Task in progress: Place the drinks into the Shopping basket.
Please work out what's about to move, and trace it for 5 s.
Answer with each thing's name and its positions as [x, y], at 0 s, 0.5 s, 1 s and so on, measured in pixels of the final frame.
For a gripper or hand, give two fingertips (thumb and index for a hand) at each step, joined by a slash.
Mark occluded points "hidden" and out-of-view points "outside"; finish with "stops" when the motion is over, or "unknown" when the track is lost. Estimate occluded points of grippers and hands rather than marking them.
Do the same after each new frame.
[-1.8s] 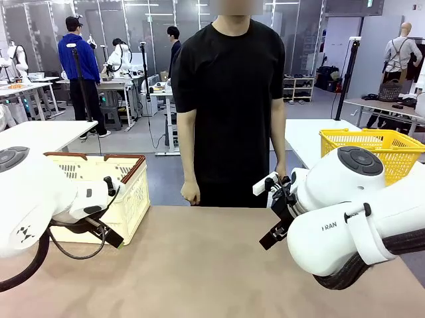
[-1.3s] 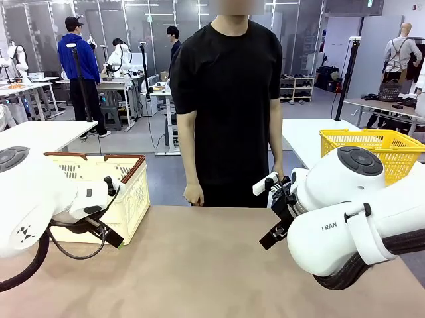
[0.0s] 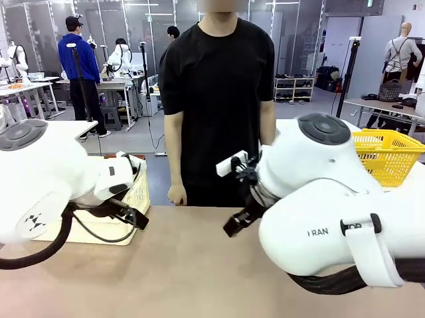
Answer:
dark green drink can: hidden hidden hidden hidden hidden hidden hidden hidden [302, 133] [252, 148] [218, 222]
hand on the left: [185, 203]/[180, 205] [188, 204]/[183, 206] [191, 206]/[186, 208] [194, 207]/[189, 209] [200, 206]/[195, 208] [202, 204]/[197, 206] [207, 201]/[202, 204] [221, 190]/[216, 193] [244, 159]/[242, 166] [252, 148]/[251, 159] [221, 215]/[213, 229]
hand on the right: [262, 176]/[266, 182] [263, 179]/[265, 185] [263, 182]/[265, 187] [263, 185]/[264, 190] [266, 183]/[267, 188] [289, 149]/[290, 154] [328, 141]/[334, 145] [339, 133]/[350, 134] [295, 119]/[310, 122] [252, 122]/[265, 128] [258, 167]/[262, 172]
robot's left gripper: [143, 228]/[117, 215] [161, 231]/[133, 218] [143, 231]/[116, 217] [103, 231]/[77, 220] [90, 246]/[63, 237] stops
robot's right gripper: [259, 216]/[233, 233] [248, 213]/[216, 226] [272, 210]/[241, 224] [314, 214]/[285, 225] [322, 233]/[292, 240] stops

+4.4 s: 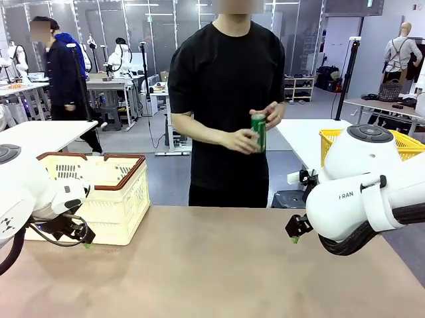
dark green drink can: [258, 133] [225, 207] [210, 246] stops
hand on the left: [258, 134]/[259, 145] [227, 201]/[221, 215] [215, 233]/[203, 250] [223, 226]/[204, 239] [229, 200]/[225, 204] [226, 200]/[222, 205] [214, 201]/[210, 205] [202, 202]/[198, 205] [196, 202]/[191, 205] [195, 203]/[189, 205] [218, 197]/[218, 203]
hand on the right: [250, 113]/[266, 119] [257, 158]/[262, 163] [259, 177]/[261, 181] [267, 176]/[267, 180] [274, 174]/[276, 179] [298, 154]/[302, 158] [333, 130]/[341, 133] [336, 139]/[344, 142] [334, 139]/[344, 140] [335, 136]/[348, 133] [329, 98]/[345, 93]
robot's left gripper: [88, 245]/[62, 237] [88, 245]/[62, 237] [88, 245]/[62, 237] [88, 245]/[62, 237] [89, 245]/[62, 237] [111, 242]/[87, 230] [138, 238]/[118, 219] [167, 229]/[151, 207] [169, 228]/[153, 207] [172, 229]/[156, 208] [198, 224]/[183, 202]

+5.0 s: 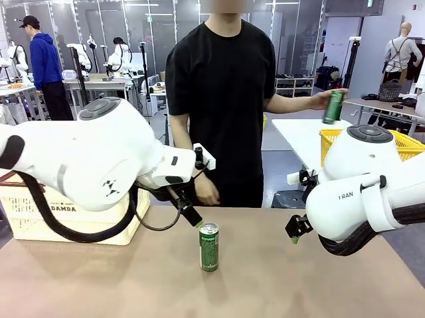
dark green drink can: [209, 247] [209, 247] [209, 247] [209, 247] [209, 247] [209, 247] [209, 246] [201, 237] [190, 223] [178, 208] [165, 198]
green and white soda can: [333, 107] [262, 140] [244, 147] [236, 147] [230, 144] [224, 142] [221, 143] [227, 142] [236, 140] [245, 138] [250, 137]
hand on the left: [218, 197]/[218, 203] [249, 138]/[263, 150] [239, 142]/[250, 155] [232, 140]/[240, 154] [227, 138]/[233, 152] [222, 135]/[227, 150] [219, 136]/[224, 151] [225, 136]/[230, 151] [235, 133]/[239, 148] [245, 131]/[248, 146] [250, 130]/[253, 145]
hand on the right: [329, 98]/[345, 93] [264, 127]/[272, 136] [251, 133]/[257, 144] [246, 134]/[249, 146] [240, 132]/[244, 144] [235, 130]/[239, 142] [232, 130]/[236, 143] [238, 130]/[241, 144] [247, 128]/[250, 143] [257, 127]/[259, 142] [262, 125]/[264, 140]
robot's left gripper: [198, 224]/[183, 202] [216, 225]/[202, 202] [211, 228]/[198, 206] [213, 236]/[200, 215] [215, 240]/[203, 220] [217, 243]/[205, 223] [213, 244]/[206, 233] [211, 240]/[211, 239] [211, 243]/[204, 230] [189, 218]/[182, 206] [161, 185]/[152, 174]

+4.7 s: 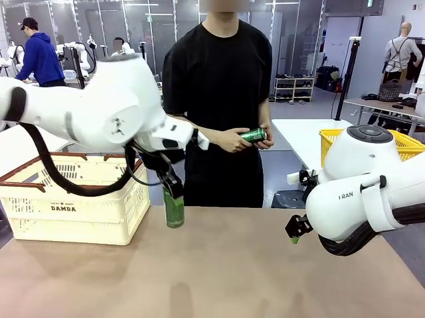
dark green drink can: [173, 203] [159, 194] [151, 189] [147, 179] [135, 156] [111, 137] [96, 139] [96, 157] [101, 174] [104, 181] [108, 187]
green and white soda can: [249, 137] [251, 137] [252, 138] [249, 138] [244, 138] [236, 136] [228, 137] [223, 138] stops
hand on the left: [249, 130]/[252, 145] [251, 129]/[254, 145] [249, 131]/[254, 146] [242, 134]/[249, 147] [237, 134]/[244, 146] [230, 133]/[236, 145] [222, 135]/[228, 146] [217, 137]/[224, 147] stops
hand on the right: [261, 126]/[263, 141] [262, 125]/[264, 139] [262, 125]/[264, 138] [259, 125]/[261, 138] [252, 125]/[256, 136] [244, 124]/[246, 137] [235, 124]/[238, 137] [230, 125]/[233, 137] stops
robot's left gripper: [179, 203]/[172, 191] [153, 183]/[144, 172] [157, 188]/[148, 176] [157, 187]/[148, 176] [140, 153]/[130, 144] [117, 128]/[103, 122] [98, 132]/[84, 128] [103, 153]/[89, 150] [106, 171]/[93, 168] [107, 173]/[94, 170] [115, 183]/[102, 180]

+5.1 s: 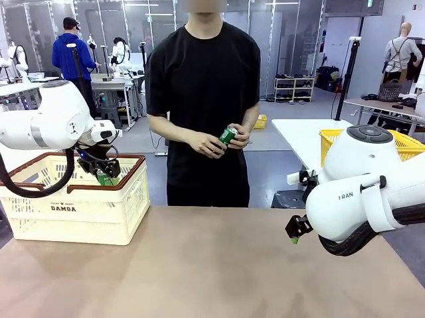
dark green drink can: [108, 189] [109, 191] [110, 194] [110, 196] stops
green and white soda can: [225, 140] [225, 140] [226, 140] [229, 140] [232, 140] [236, 142] [238, 149] [241, 156] [257, 180] [291, 230] [309, 255]
hand on the left: [219, 139]/[226, 148] [219, 139]/[227, 147] [220, 139]/[228, 147] [223, 139]/[231, 147] [226, 140]/[234, 147] [230, 142]/[237, 150] [234, 146]/[240, 156] [238, 150]/[243, 162] [253, 172]/[256, 186] [284, 218]/[285, 236] [298, 240]/[300, 259]
hand on the right: [229, 126]/[235, 136] [229, 126]/[235, 136] [228, 125]/[236, 136] [232, 125]/[240, 136] [236, 126]/[243, 137] [241, 131]/[248, 142] [249, 145]/[254, 155] [257, 159]/[260, 168] [262, 168]/[264, 176] outside outside
robot's left gripper: [116, 184]/[103, 181] [118, 185]/[105, 183] [118, 188]/[106, 186] [119, 192]/[107, 190] [120, 192]/[104, 189] [121, 187]/[102, 183] [122, 187]/[102, 183] [122, 187]/[102, 183] [116, 169]/[96, 163] [106, 160]/[89, 150] [75, 192]/[64, 175]

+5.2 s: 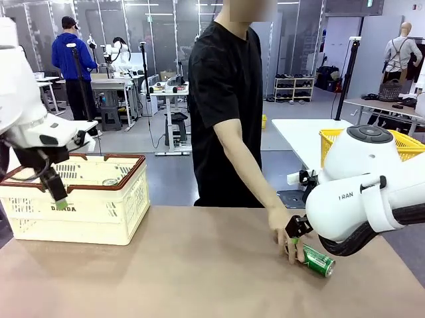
green and white soda can: [311, 258] [311, 256] [314, 253] [315, 252] [315, 252] [315, 252] [315, 252] [315, 252] [315, 253] [314, 253] [309, 238]
blue drink can: hidden hidden hidden hidden hidden hidden [258, 121] [238, 127] [231, 133] stops
hand on the left: [299, 242]/[303, 260] [251, 194]/[246, 200] [235, 199]/[232, 204] [248, 188]/[244, 192] [254, 160]/[255, 168] [260, 132]/[266, 143] [254, 116]/[264, 129] [234, 122]/[245, 134] [225, 131]/[236, 140] [226, 133]/[235, 142] [228, 134]/[237, 142]
hand on the right: outside [276, 165]/[277, 170] [300, 138]/[304, 144] [336, 133]/[345, 136] [312, 124]/[320, 130] [288, 115]/[296, 125] [265, 109]/[271, 122] [245, 113]/[249, 125] [234, 118]/[241, 128] stops
robot's left gripper: [62, 208]/[50, 189] [59, 229]/[35, 217] stops
robot's right gripper: [324, 234]/[294, 240] [324, 234]/[294, 240] [324, 234]/[294, 240] [329, 228]/[302, 239] [328, 225]/[308, 239] [327, 236]/[311, 249] [323, 242]/[307, 255] [318, 247]/[309, 255] [314, 251]/[312, 253] [318, 248]/[307, 255] [313, 233]/[300, 240]

